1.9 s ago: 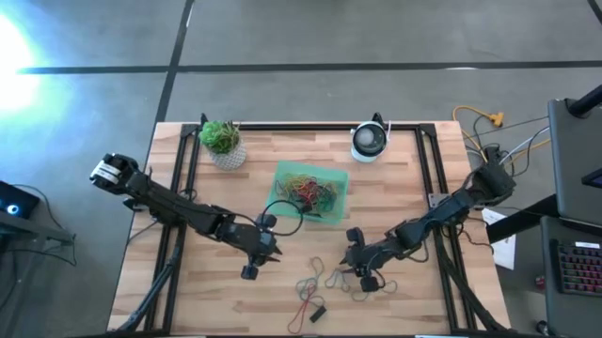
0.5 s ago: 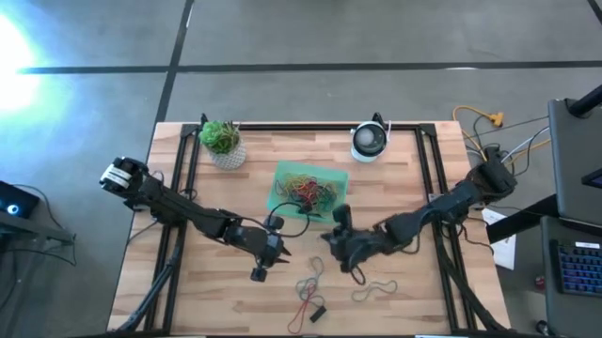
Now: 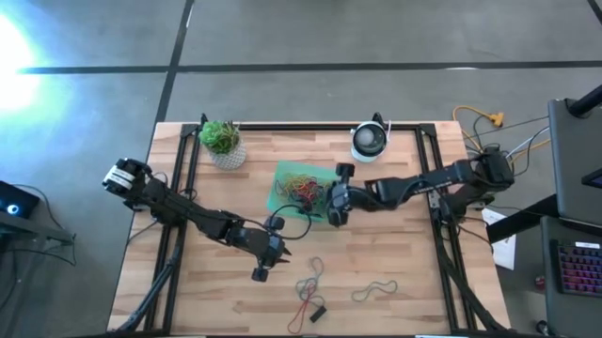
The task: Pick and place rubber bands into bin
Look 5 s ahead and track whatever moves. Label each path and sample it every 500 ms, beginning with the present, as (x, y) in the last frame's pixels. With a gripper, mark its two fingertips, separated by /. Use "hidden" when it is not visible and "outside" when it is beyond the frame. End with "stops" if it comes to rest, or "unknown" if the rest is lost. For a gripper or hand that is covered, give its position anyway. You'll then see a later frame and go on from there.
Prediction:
green rubber band: (374, 290) (374, 290) (374, 290) (374, 290) (373, 289) (367, 281) (353, 263) (336, 228) (326, 195) stops
robot's right gripper: (325, 191)/(325, 191) (330, 205)/(330, 199) (352, 245)/(352, 238) (371, 282)/(371, 277) (374, 293)/(373, 288) (370, 282)/(370, 282) (352, 254)/(352, 254) (334, 214)/(334, 214) (335, 176)/(335, 176) (331, 179)/(331, 179) (325, 191)/(326, 184)

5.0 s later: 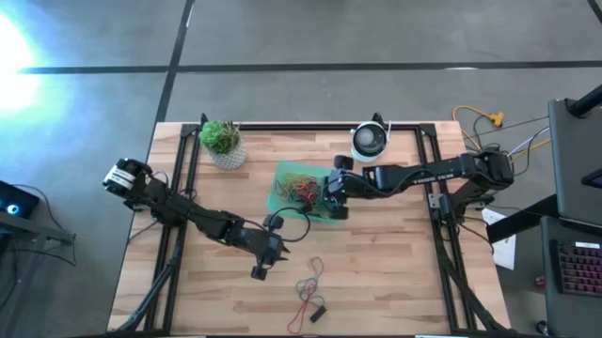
green rubber band: (311, 276) (311, 276) (311, 276) (311, 276) (311, 276) (311, 276) (310, 276) (310, 276) (312, 265) (317, 237) (323, 208)
robot's right gripper: (325, 191)/(326, 184) (327, 207)/(327, 197) (330, 269)/(327, 260) (323, 280)/(321, 273) (319, 281)/(317, 276) (319, 277)/(317, 272) (320, 278)/(318, 274) (321, 281)/(320, 277) (323, 273)/(323, 273) (324, 243)/(324, 243) (323, 196)/(323, 196)

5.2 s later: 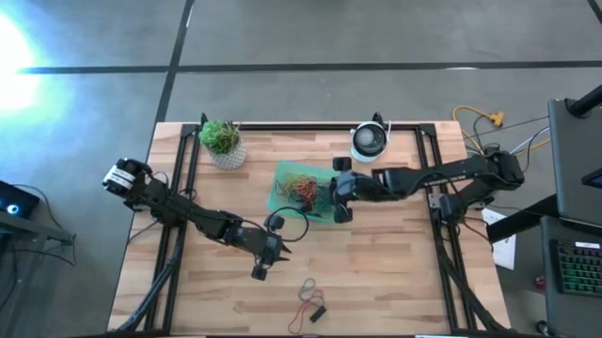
small black block: (318, 314) (318, 314) (318, 314) (318, 314) (318, 314) (318, 314) (318, 314) (318, 314) (318, 314) (318, 314) (321, 297)
robot's right gripper: (323, 189)/(323, 189) (325, 193)/(325, 189) (323, 219)/(322, 210) (321, 271)/(318, 264) (323, 292)/(321, 287) (325, 300)/(322, 295) (327, 307)/(325, 302) (325, 311)/(320, 301) (322, 321)/(317, 311) (321, 317)/(318, 311) (323, 304)/(323, 304)

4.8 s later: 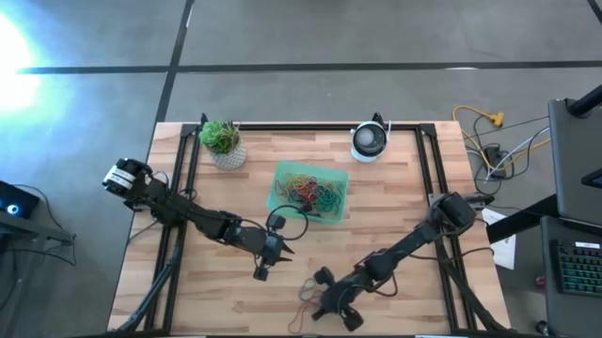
small black block: (319, 313) (324, 274) (322, 204) (318, 192) (319, 192) (321, 192) stops
robot's left gripper: (294, 253)/(292, 258) (294, 253)/(292, 258) (294, 253)/(292, 258) (294, 253)/(292, 258) (294, 253)/(292, 258) (299, 254)/(297, 259) (292, 255)/(290, 260) (299, 270)/(297, 274) (309, 274)/(307, 279) (312, 278)/(310, 283) (315, 277)/(313, 281)
robot's right gripper: (321, 313)/(321, 313) (326, 276)/(326, 276) (320, 203)/(320, 203) (325, 183)/(325, 181) (325, 191)/(328, 182) (326, 190)/(329, 179) (324, 198)/(325, 187) (326, 223)/(324, 212) (343, 249)/(340, 239) (353, 256)/(350, 246) (353, 255)/(350, 246)

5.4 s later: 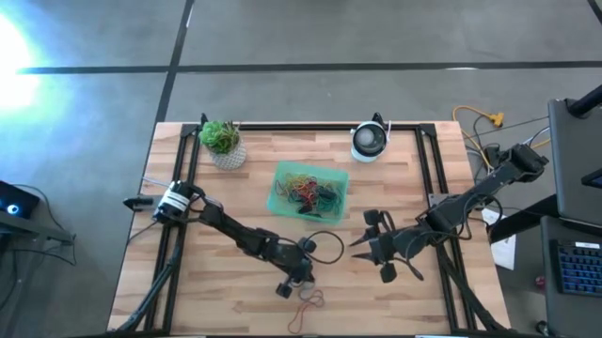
grey rubber band: (309, 292) (313, 284) (314, 269) (310, 240) (307, 209) (303, 193) (300, 196) stops
red rubber band: (305, 311) (305, 310) (303, 306) (300, 300) stops
robot's left gripper: (313, 277)/(313, 277) (319, 268)/(319, 268) (316, 254)/(316, 254) (313, 234)/(313, 234) (313, 187)/(313, 187) (301, 179)/(301, 181) (296, 218)/(294, 225) (297, 270)/(293, 276) (301, 273)/(297, 280) (307, 276)/(303, 283) (310, 273)/(307, 278)

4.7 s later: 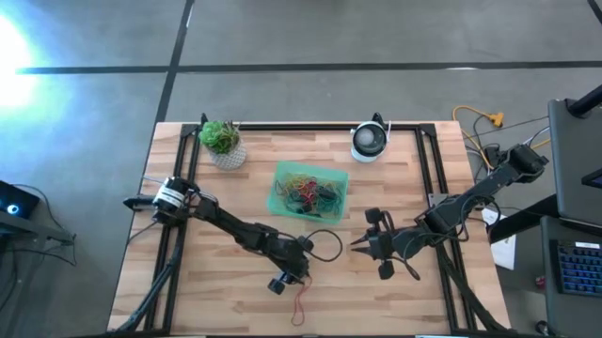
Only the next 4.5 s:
robot's left gripper: (308, 276)/(304, 283) (310, 273)/(309, 275) (311, 273)/(309, 278) (312, 280)/(308, 286) (314, 283)/(310, 289) (322, 285)/(318, 291) (323, 281)/(319, 287) (319, 276)/(315, 283) (320, 267)/(317, 274) (314, 270)/(313, 273)

